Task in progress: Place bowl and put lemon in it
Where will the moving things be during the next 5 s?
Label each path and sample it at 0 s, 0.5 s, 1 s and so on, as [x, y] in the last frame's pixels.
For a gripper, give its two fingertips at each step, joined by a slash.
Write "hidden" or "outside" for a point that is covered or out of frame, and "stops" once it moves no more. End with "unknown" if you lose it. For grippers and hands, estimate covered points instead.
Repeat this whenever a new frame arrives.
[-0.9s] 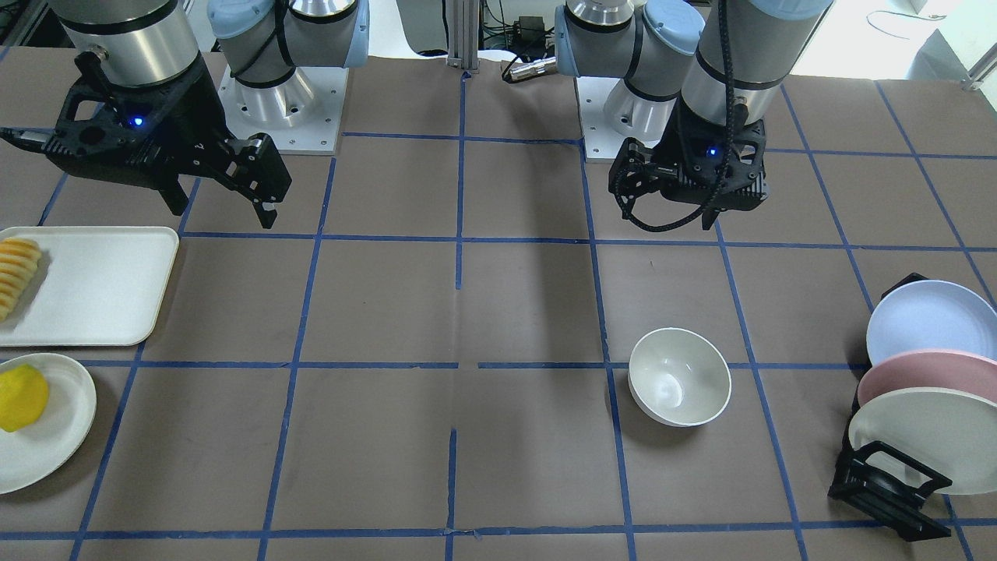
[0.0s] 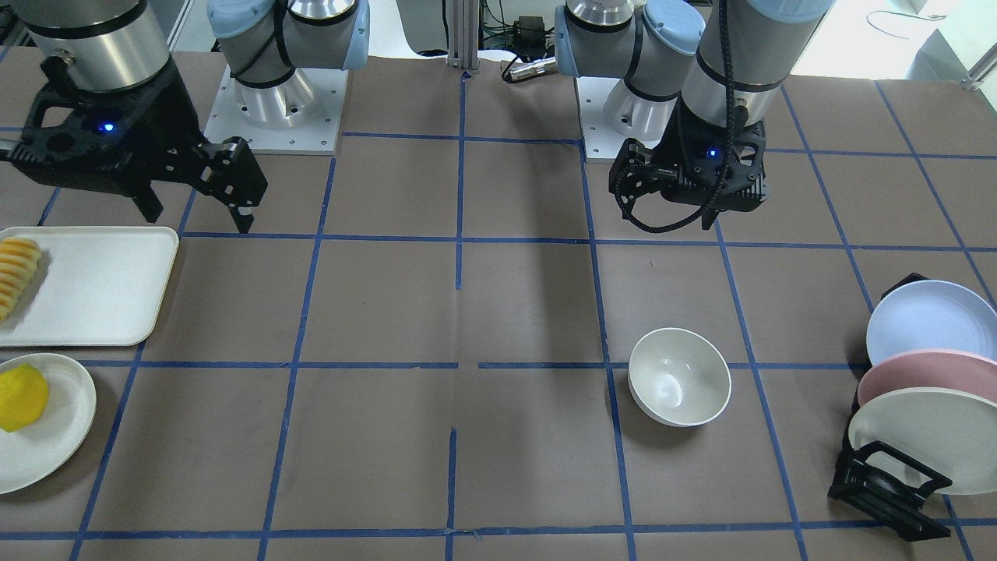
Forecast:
white bowl: [679, 376] [679, 376] [679, 376] [679, 376] [679, 376] [678, 376] [675, 378] [646, 379] [580, 365] [502, 344] [466, 337]
yellow lemon: [20, 397] [20, 397] [20, 397] [20, 397] [20, 397] [15, 386] [3, 360] hidden hidden [178, 201] [199, 204]
robot's left gripper: [700, 225]/[628, 216] [706, 229]/[634, 220] [764, 253]/[693, 252] [797, 314]/[732, 313] [776, 363]/[717, 361] [756, 384]/[703, 378] [719, 387]/[706, 385] [696, 388]/[696, 388] [592, 362]/[592, 362] [517, 343]/[517, 343] [510, 341]/[510, 341]
robot's right gripper: [245, 230]/[162, 220] [65, 230]/outside outside outside [22, 389]/outside [43, 397]/outside [18, 381]/outside outside outside [130, 196]/[78, 194] [270, 212]/[220, 209]

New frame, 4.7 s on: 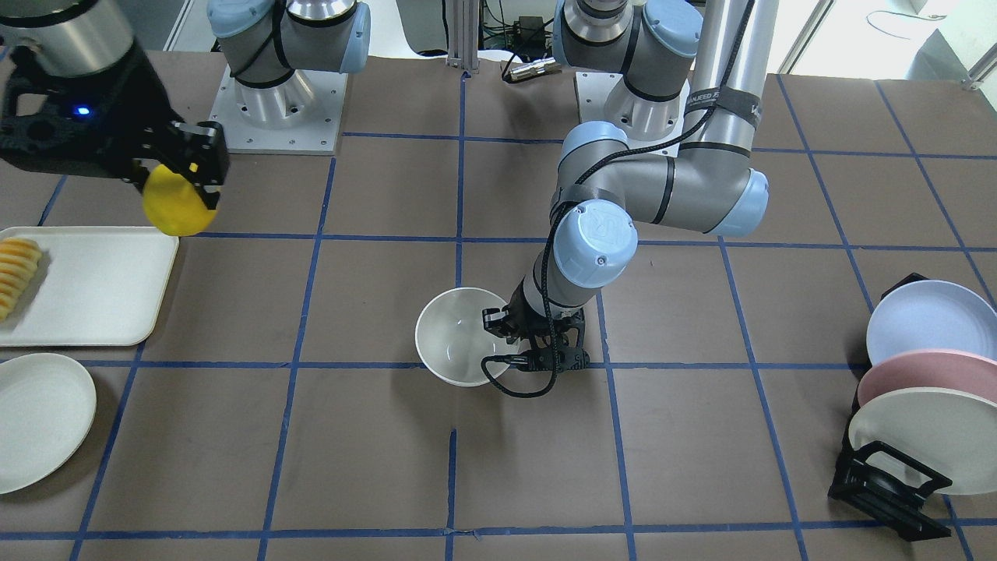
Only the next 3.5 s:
yellow lemon: [178, 201] [218, 207] [261, 218] [335, 271] [409, 318] [443, 338] [466, 352] [466, 352]
robot's left gripper: [512, 339]/[512, 339] [511, 343]/[505, 343] [564, 345]/[511, 350] [660, 309]/[593, 314] [692, 241]/[621, 247] [716, 222]/[644, 230] [733, 224]/[661, 231] [727, 224]/[654, 229]
robot's right gripper: [213, 206]/[162, 202] [284, 214]/[234, 211] [290, 219]/[241, 217] [387, 283]/[343, 281] [481, 341]/[444, 339] [487, 346]/[453, 343] [497, 341]/[445, 337] [487, 276]/[419, 273]

